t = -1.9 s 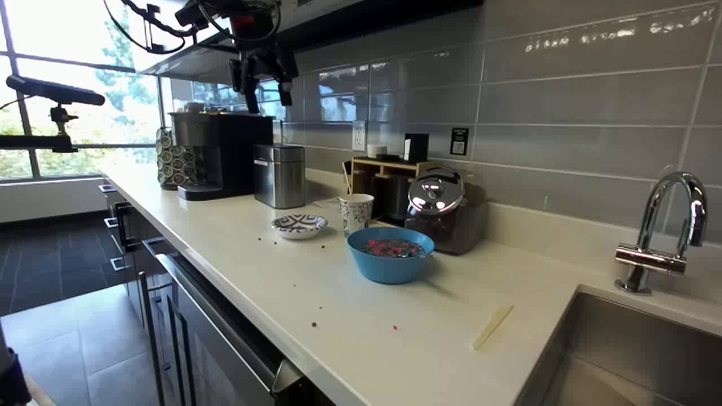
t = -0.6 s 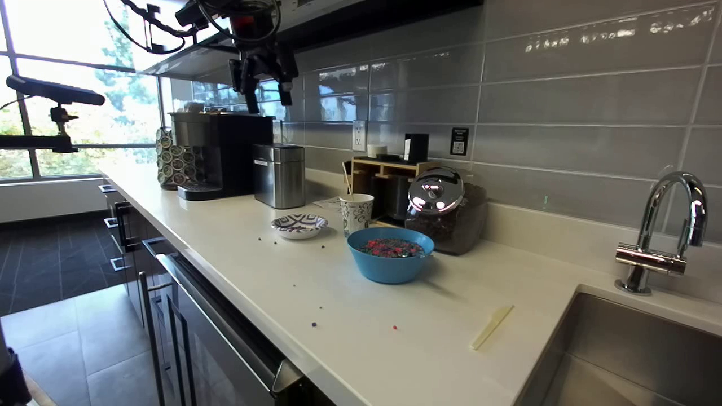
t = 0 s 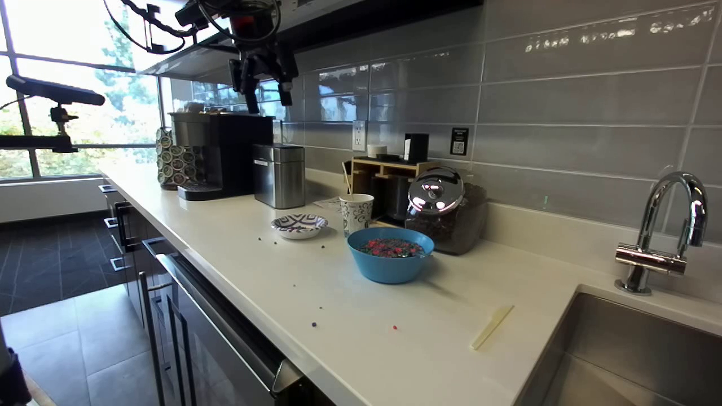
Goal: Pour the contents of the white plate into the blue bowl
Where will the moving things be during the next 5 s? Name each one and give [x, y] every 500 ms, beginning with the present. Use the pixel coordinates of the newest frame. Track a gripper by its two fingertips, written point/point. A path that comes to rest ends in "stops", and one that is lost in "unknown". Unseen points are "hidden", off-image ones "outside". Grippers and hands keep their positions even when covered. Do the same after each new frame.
gripper: [288, 105]/[258, 113] [288, 105]/[258, 113] [288, 105]/[258, 113] [288, 105]/[258, 113] [290, 106]/[259, 113] [310, 121]/[284, 124] [306, 146]/[279, 146] [306, 159]/[279, 157] [307, 169]/[283, 165] [301, 205]/[285, 191] [300, 225]/[288, 208]

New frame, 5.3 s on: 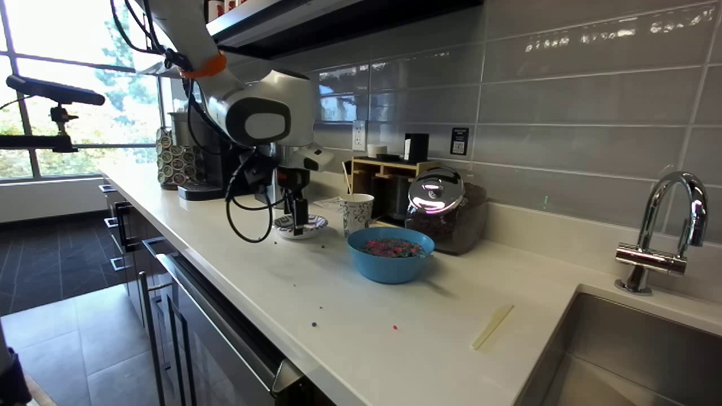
white patterned paper plate: [299, 226] [299, 226] [299, 226] [299, 226] [299, 225] [296, 223] [294, 215] [291, 202] [289, 187] [287, 174] [291, 171]
gripper: [299, 233]/[289, 213] [299, 237]/[289, 217] [307, 239]/[298, 219] [304, 241]/[300, 230] [303, 239]/[300, 233] [303, 234]/[302, 233] [300, 227]/[300, 227] [277, 209]/[277, 209] [275, 193]/[274, 193] [288, 187]/[288, 186] [291, 186]/[291, 185]

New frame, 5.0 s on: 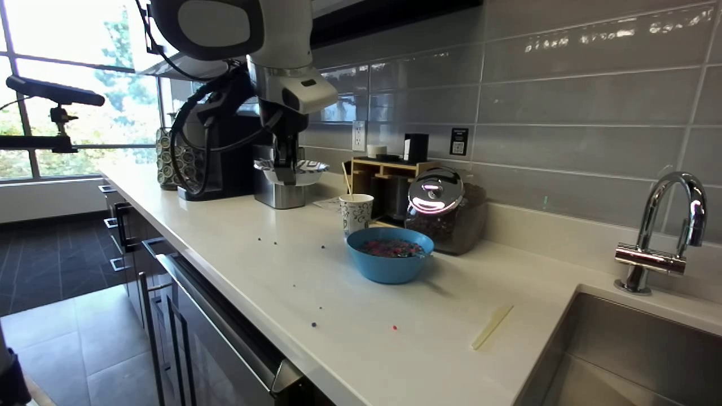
white patterned paper plate: [291, 171] [331, 175] [373, 177] [401, 176] [412, 176] [413, 177] [414, 177] [416, 178] [414, 172] [412, 164] [415, 159]
gripper: [291, 186]/[291, 185] [332, 187]/[332, 186] [375, 190]/[375, 189] [409, 185]/[409, 184] [423, 187]/[423, 187] [420, 188]/[420, 187] [419, 186]/[419, 186] [421, 186]/[421, 186] [418, 174]/[418, 174] [415, 164]/[415, 164] [418, 155]/[417, 156]

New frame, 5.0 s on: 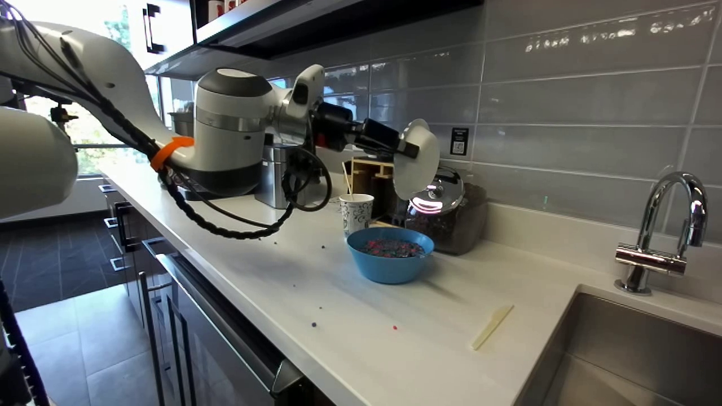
white patterned paper plate: [415, 159] [414, 158] [424, 160] [437, 164] [449, 167] [425, 171] [384, 172] [326, 168] [282, 166] [279, 176] [276, 186]
gripper: [418, 155]/[417, 156] [416, 152]/[416, 152] [413, 150]/[413, 151] [433, 156]/[433, 157] [456, 166]/[456, 166] [436, 179]/[436, 179] [390, 178]/[390, 178] [332, 178]/[332, 177] [269, 174]/[269, 173] [234, 175]/[234, 174] [256, 195]/[256, 194]

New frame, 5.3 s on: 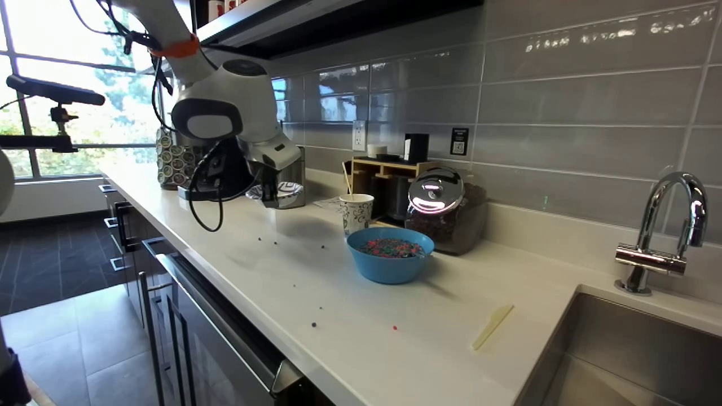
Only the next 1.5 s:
white patterned paper plate: [274, 193] [290, 204] [299, 214] [301, 219]
gripper: [274, 206]/[274, 205] [292, 217]/[292, 216] [301, 228]/[301, 227] [304, 230]/[303, 220]

